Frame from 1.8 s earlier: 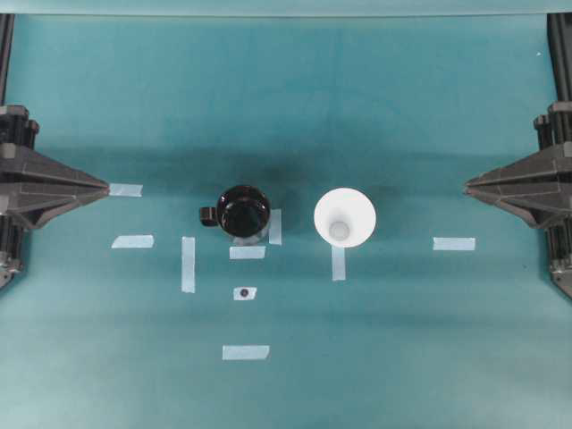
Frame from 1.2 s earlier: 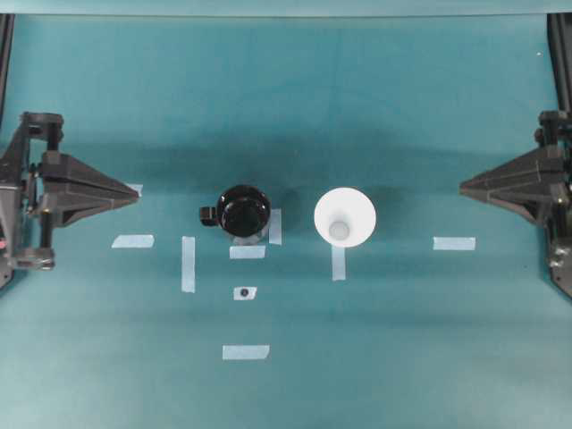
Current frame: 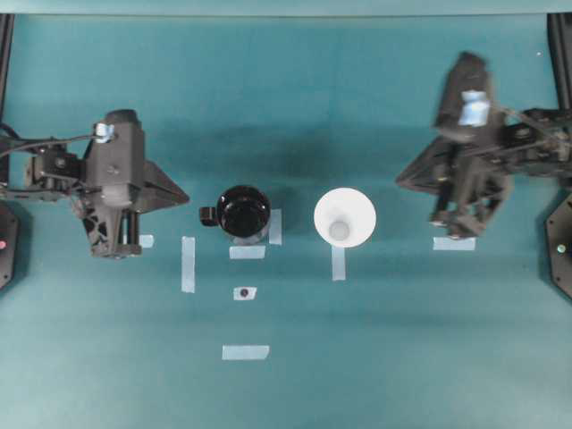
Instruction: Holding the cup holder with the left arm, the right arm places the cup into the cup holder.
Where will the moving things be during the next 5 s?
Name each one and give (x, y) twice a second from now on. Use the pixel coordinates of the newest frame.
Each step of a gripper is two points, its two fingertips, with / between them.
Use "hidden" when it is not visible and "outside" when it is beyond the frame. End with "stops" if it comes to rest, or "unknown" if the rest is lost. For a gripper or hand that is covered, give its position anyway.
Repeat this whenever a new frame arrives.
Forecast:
robot's left gripper: (187, 198)/(187, 200) (202, 199)/(202, 201) (196, 211)/(196, 213) (196, 210)/(196, 212) (200, 182)/(194, 241) (212, 188)/(208, 244) (221, 192)/(220, 245) (218, 194)/(216, 247) (218, 195)/(216, 247) (217, 201)/(216, 240) (216, 215)/(216, 227)
robot's right gripper: (400, 182)/(400, 181) (375, 187)/(375, 186) (365, 186)/(366, 185) (361, 186)/(363, 179) (355, 210)/(370, 154) (355, 208)/(370, 153) (345, 210)/(360, 158) (342, 212)/(357, 161) (342, 213)/(356, 161) (342, 210)/(355, 164) (343, 192)/(344, 189)

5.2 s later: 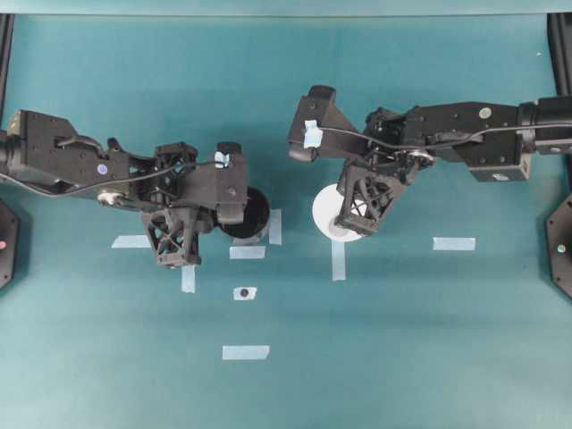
black cup holder: (242, 214) (245, 210) (248, 209) (258, 210) (276, 210) (294, 209) (306, 207) stops
white paper cup: (342, 213) (346, 215) (350, 204) (347, 188) (344, 177) (337, 173) (333, 180) (324, 188) (317, 198) (314, 201) (311, 204)
robot's left gripper: (216, 215)/(216, 227) (217, 212)/(218, 224) (220, 208)/(220, 221) (231, 210)/(231, 222) (250, 209)/(250, 221) (268, 208)/(268, 221) (281, 206)/(281, 219) stops
robot's right gripper: (342, 192)/(343, 189) (347, 194)/(347, 192) (353, 181)/(354, 179) (349, 165)/(350, 164) (350, 153)/(350, 151) (339, 148)/(340, 147) (335, 156)/(336, 154) (326, 164)/(327, 163) (323, 176)/(324, 175) (319, 178)/(320, 177) (319, 178)/(319, 177)

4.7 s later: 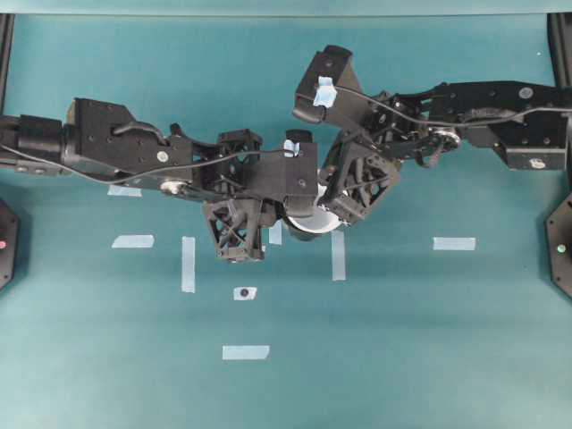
black cup holder: (306, 209) (306, 210) (306, 210) (306, 210) (306, 210) (306, 210) (306, 216) (306, 225) (305, 230) stops
white paper cup: (313, 202) (310, 205) (307, 207) (308, 207) (308, 207) (309, 207) (310, 212) (310, 220) stops
robot's left gripper: (280, 208)/(280, 220) (280, 208)/(280, 221) (280, 209)/(280, 221) (280, 209)/(280, 221) (280, 209)/(280, 221) (280, 209)/(280, 221) (279, 216)/(279, 229) (282, 222)/(281, 234) (281, 227)/(280, 239) stops
robot's right gripper: (319, 178)/(319, 177) (318, 178)/(319, 176) (312, 188)/(324, 163) (311, 192)/(327, 160) (308, 195)/(331, 150) (311, 193)/(333, 147) (329, 189)/(351, 143) (337, 185)/(359, 138) (341, 185)/(363, 138) stops

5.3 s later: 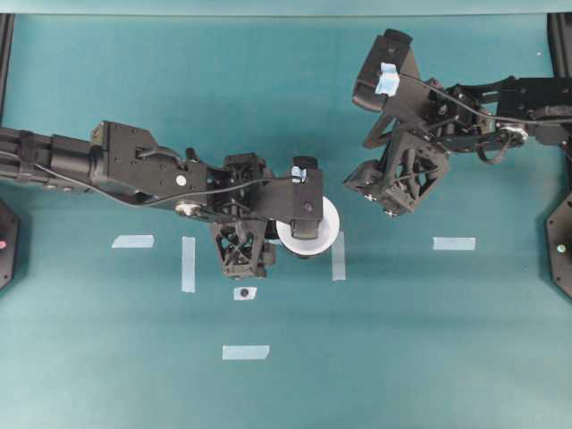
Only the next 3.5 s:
robot's left gripper: (280, 208)/(279, 258) (280, 209)/(279, 258) (278, 205)/(278, 255) (280, 201)/(280, 252) (271, 201)/(270, 252) (264, 199)/(263, 251) stops
robot's right gripper: (344, 188)/(366, 141) (344, 189)/(366, 142) (345, 192)/(366, 145) (346, 201)/(366, 153) (351, 204)/(369, 154) (356, 203)/(373, 152) stops

